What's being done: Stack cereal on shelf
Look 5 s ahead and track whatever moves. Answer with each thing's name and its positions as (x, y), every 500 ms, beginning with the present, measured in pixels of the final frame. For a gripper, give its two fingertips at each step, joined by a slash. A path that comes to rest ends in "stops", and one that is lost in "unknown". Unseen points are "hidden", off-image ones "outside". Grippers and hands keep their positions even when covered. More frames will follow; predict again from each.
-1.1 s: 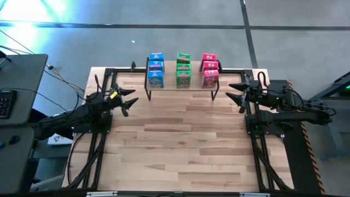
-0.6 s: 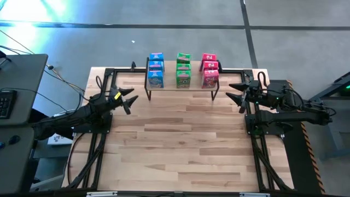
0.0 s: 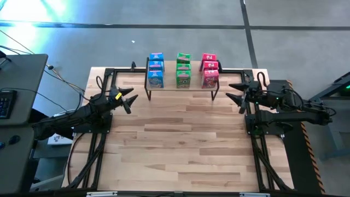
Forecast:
robot's right gripper: (226, 93)/(228, 85) (221, 101)/(223, 93) (220, 105)/(221, 97) (222, 106)/(223, 98) (221, 109)/(221, 102) (221, 112)/(221, 105) stops

